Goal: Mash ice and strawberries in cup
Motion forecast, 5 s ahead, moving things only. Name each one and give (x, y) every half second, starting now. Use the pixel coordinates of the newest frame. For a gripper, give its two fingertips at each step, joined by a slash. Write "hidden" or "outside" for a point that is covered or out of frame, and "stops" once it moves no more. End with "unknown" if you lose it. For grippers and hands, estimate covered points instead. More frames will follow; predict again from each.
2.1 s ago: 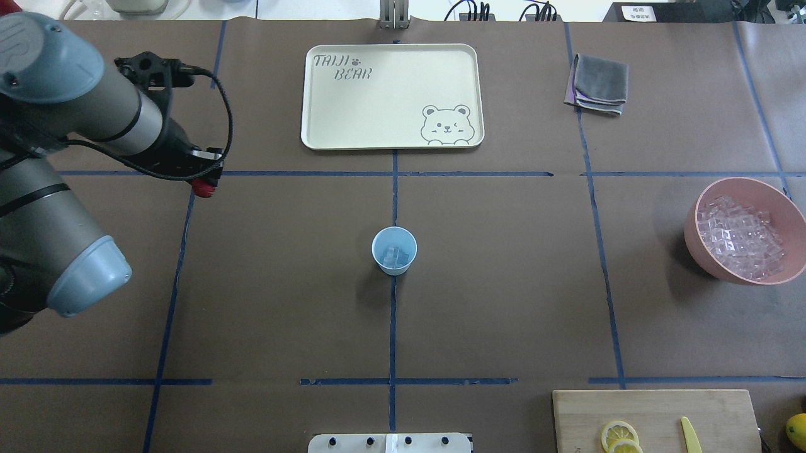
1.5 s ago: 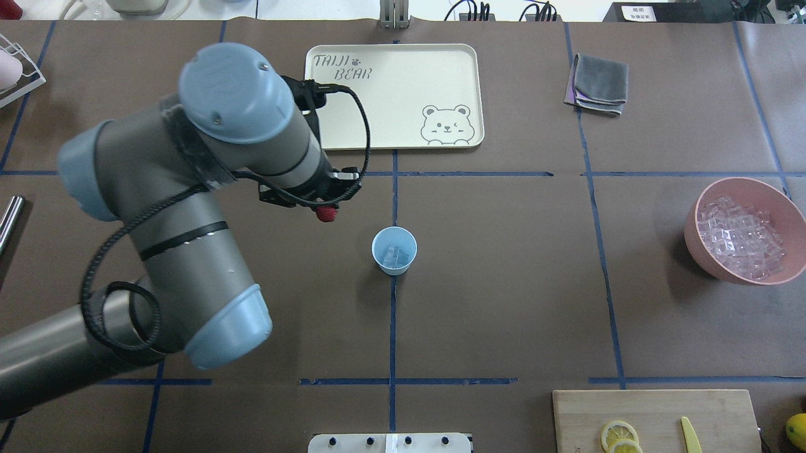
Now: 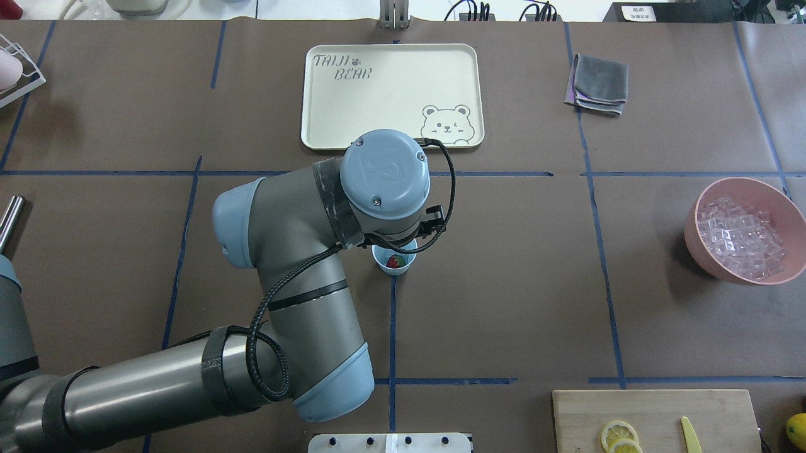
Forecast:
steel muddler with black tip: (2, 238) (2, 238) (2, 238) (2, 238) (2, 238) (2, 238) (2, 238) (3, 238) (8, 236) (28, 218) (103, 138)
robot's left gripper: (366, 244)/(420, 236) (265, 219)/(319, 226) (69, 154)/(120, 171) outside outside outside outside/(25, 225) outside/(32, 225) (16, 219)/(29, 221) (44, 186)/(56, 190) (123, 106)/(132, 114)

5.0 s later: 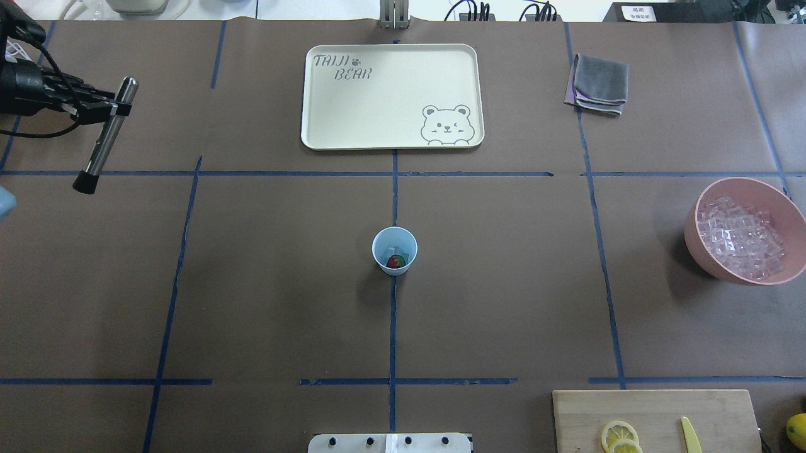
steel muddler with black tip: (106, 135) (210, 136) (316, 141) (386, 188) (403, 213) (404, 216) (402, 223) (400, 236) (402, 231) (406, 221) (393, 215)
robot's left gripper: (126, 104)/(135, 112) (227, 101)/(232, 114) (340, 111)/(344, 129) (398, 158)/(405, 178) (414, 188)/(420, 209) (411, 196)/(417, 216) (409, 201)/(415, 220) (409, 216)/(415, 234) (406, 226)/(412, 244) (413, 207)/(420, 225) (415, 164)/(424, 182)

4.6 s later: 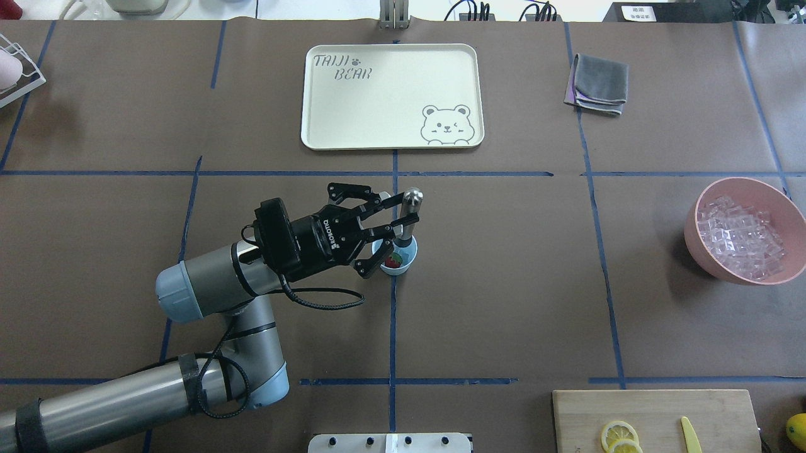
steel muddler with black tip: (407, 219) (389, 214) (371, 209) (354, 204) hidden hidden (89, 139) (40, 107) hidden hidden hidden
robot's left gripper: (414, 197)/(421, 215) (412, 163)/(421, 180) (403, 169)/(413, 184) (374, 175)/(384, 188) (318, 168)/(327, 182) (234, 150)/(243, 164) (124, 108)/(134, 123) (24, 99)/(36, 114) outside outside outside

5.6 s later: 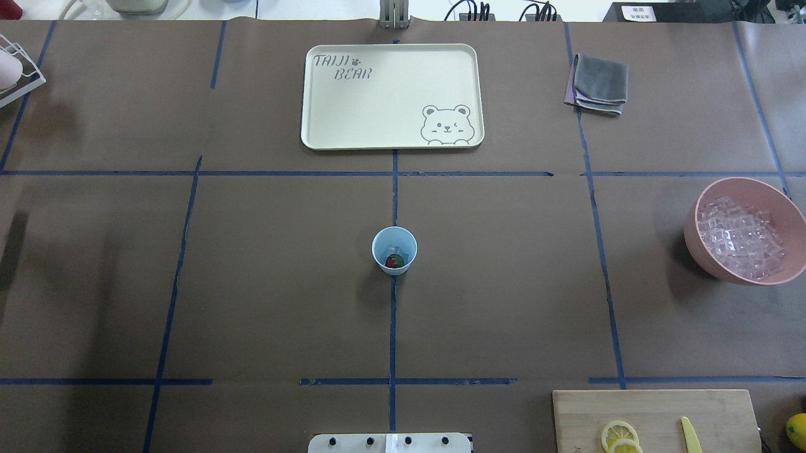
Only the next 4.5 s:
robot's left gripper: outside outside/(9, 225) outside/(32, 229) outside outside outside outside outside stops

